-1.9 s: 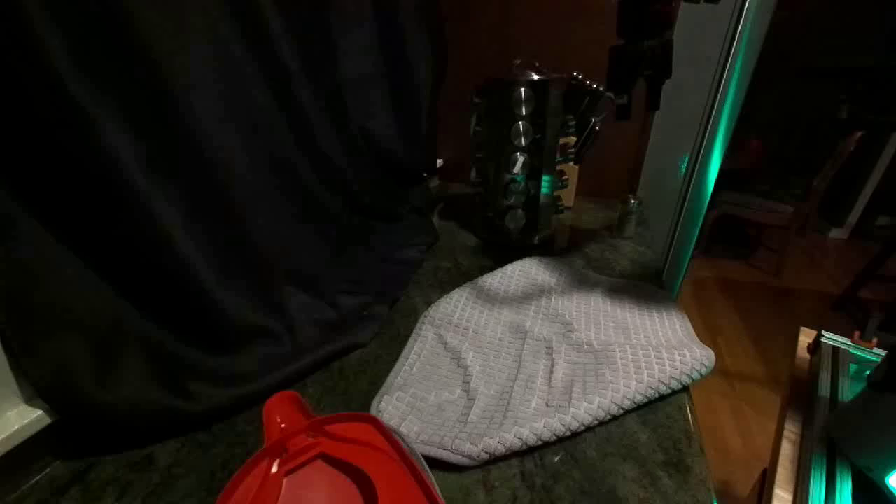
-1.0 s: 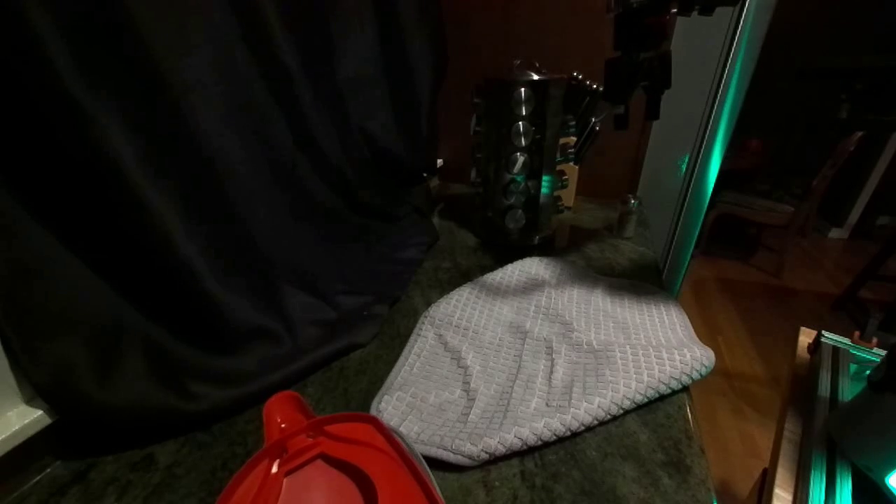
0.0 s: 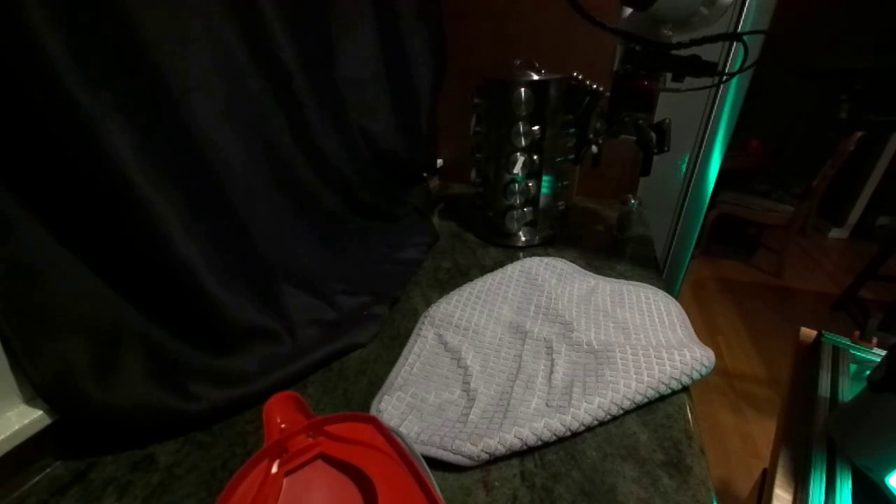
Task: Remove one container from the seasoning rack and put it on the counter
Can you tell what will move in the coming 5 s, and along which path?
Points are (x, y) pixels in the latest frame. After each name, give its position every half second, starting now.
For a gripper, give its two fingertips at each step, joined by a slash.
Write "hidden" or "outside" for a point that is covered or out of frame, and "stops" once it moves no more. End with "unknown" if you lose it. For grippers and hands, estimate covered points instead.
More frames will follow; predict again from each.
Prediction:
black robot gripper: (596, 167)/(644, 175) (591, 171)/(640, 184) (595, 182)/(641, 196) (588, 181)/(629, 199) (582, 180)/(616, 203) (575, 179)/(604, 206) (571, 177)/(595, 205) (568, 174)/(586, 204) (564, 172)/(577, 203) (559, 170)/(572, 200) (561, 173)/(568, 193)

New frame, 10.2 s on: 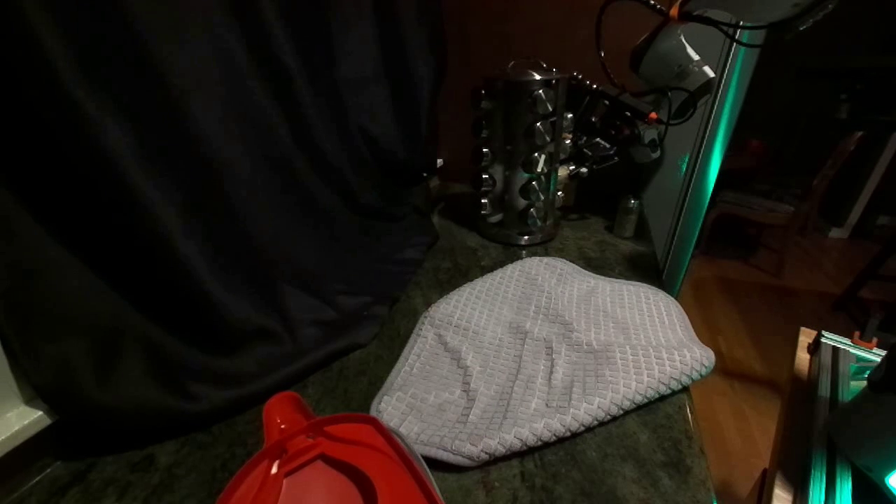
black robot gripper: (568, 169)/(573, 178) (570, 169)/(574, 178) (572, 170)/(576, 179) (573, 171)/(577, 179) (572, 170)/(576, 179) (571, 169)/(575, 178) (570, 169)/(574, 178) (569, 167)/(575, 178) (567, 163)/(577, 181) (566, 156)/(582, 187) (562, 153)/(581, 186)

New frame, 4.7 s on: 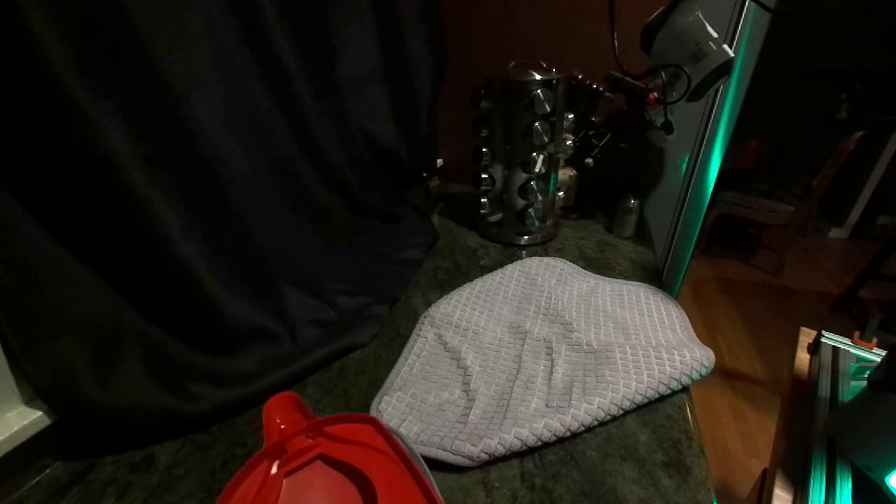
black robot gripper: (566, 154)/(584, 188) (559, 151)/(579, 185) (559, 152)/(581, 185) (557, 153)/(581, 186) (552, 155)/(576, 189) (549, 158)/(573, 192) (546, 162)/(570, 195) (544, 165)/(567, 199) (544, 170)/(564, 200) (548, 179)/(560, 197) (551, 184)/(558, 194)

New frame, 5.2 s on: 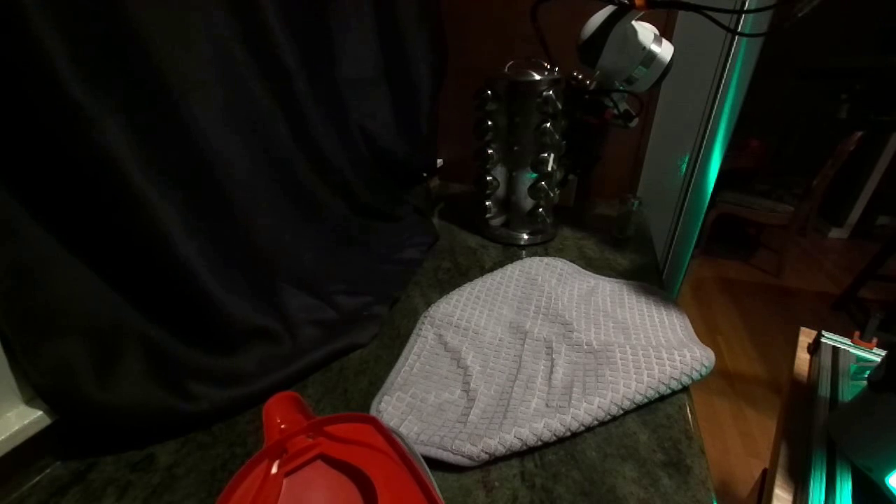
black robot gripper: (552, 185)/(557, 193) (552, 185)/(558, 193) (553, 185)/(558, 193) (553, 184)/(559, 193) (553, 183)/(559, 192) (552, 182)/(559, 193) (547, 176)/(562, 197) (544, 170)/(565, 201) stops

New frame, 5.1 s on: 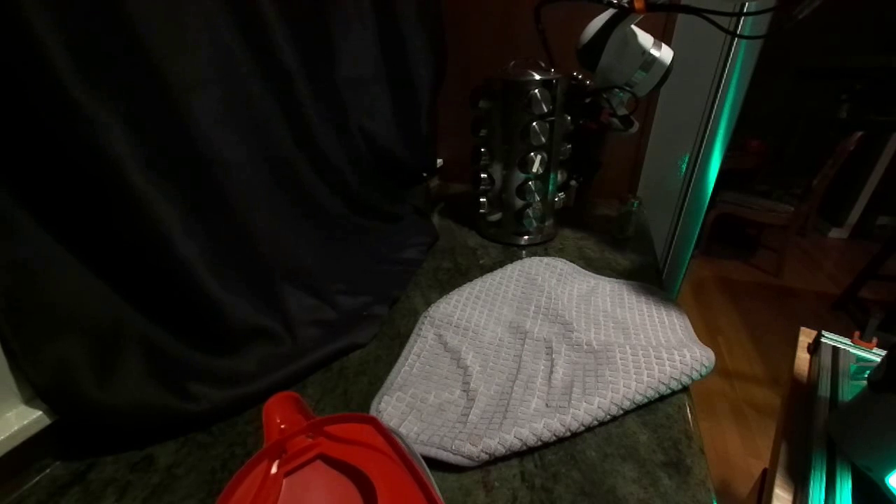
black robot gripper: (540, 171)/(563, 204) (540, 171)/(563, 204) (540, 169)/(564, 203) (540, 167)/(565, 200) (542, 167)/(569, 200) (543, 167)/(572, 199) (546, 167)/(575, 199) (549, 169)/(581, 199) (553, 170)/(586, 200) (557, 172)/(592, 201) (560, 174)/(596, 202)

